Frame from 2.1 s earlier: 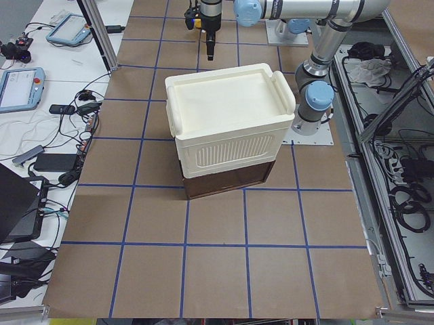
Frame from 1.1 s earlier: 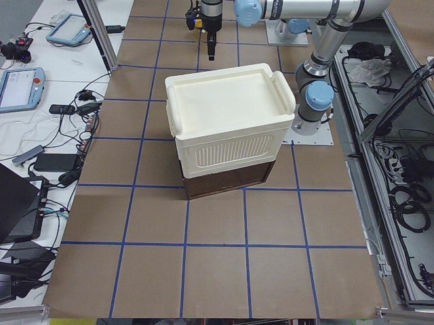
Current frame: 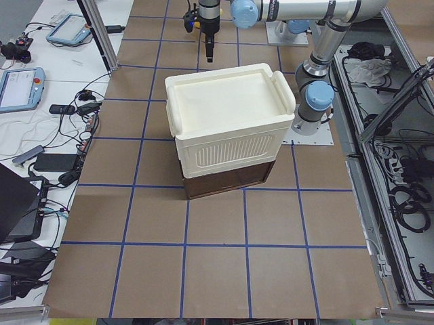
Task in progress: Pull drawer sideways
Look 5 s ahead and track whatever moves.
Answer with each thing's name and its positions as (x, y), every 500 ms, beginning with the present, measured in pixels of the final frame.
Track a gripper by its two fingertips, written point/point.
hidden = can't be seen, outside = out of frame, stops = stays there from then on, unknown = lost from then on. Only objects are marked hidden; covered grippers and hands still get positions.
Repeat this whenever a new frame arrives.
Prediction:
black gripper: (210, 62)/(210, 57) (211, 62)/(210, 57) (210, 68)/(209, 63) (208, 77)/(208, 72) (206, 87)/(206, 81) (203, 96)/(203, 90) (203, 101)/(203, 95) (202, 103)/(202, 98) (202, 106)/(202, 100) stops

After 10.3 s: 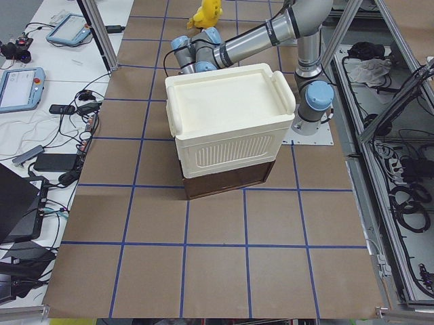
black gripper: (205, 104)/(205, 103) (205, 104)/(205, 103) (205, 104)/(205, 102) (205, 102)/(205, 101) (205, 100)/(205, 99) (206, 98)/(206, 97) (206, 96)/(206, 94) (206, 93)/(206, 92) (206, 92)/(206, 90) stops

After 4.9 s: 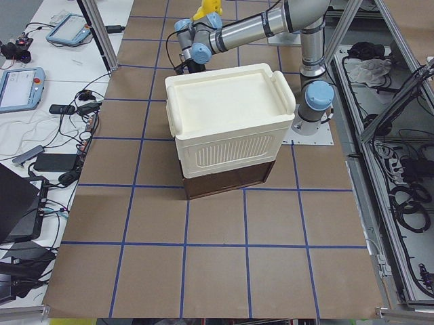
black gripper: (206, 89)/(206, 88) (206, 88)/(206, 86) (205, 87)/(205, 84) (204, 86)/(204, 82) (203, 84)/(203, 80) (202, 77)/(202, 72) (201, 69)/(201, 64) (200, 61)/(200, 56) (199, 57)/(199, 53) (199, 54)/(199, 50) (198, 52)/(198, 47)

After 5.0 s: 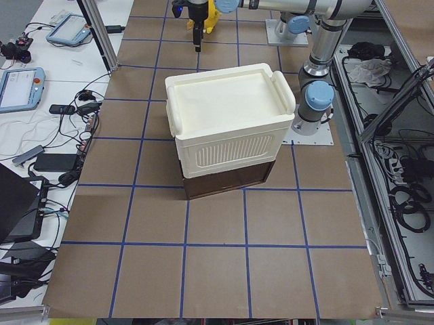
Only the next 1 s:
black gripper: (198, 51)/(198, 47) (202, 54)/(201, 49) (206, 56)/(205, 51)

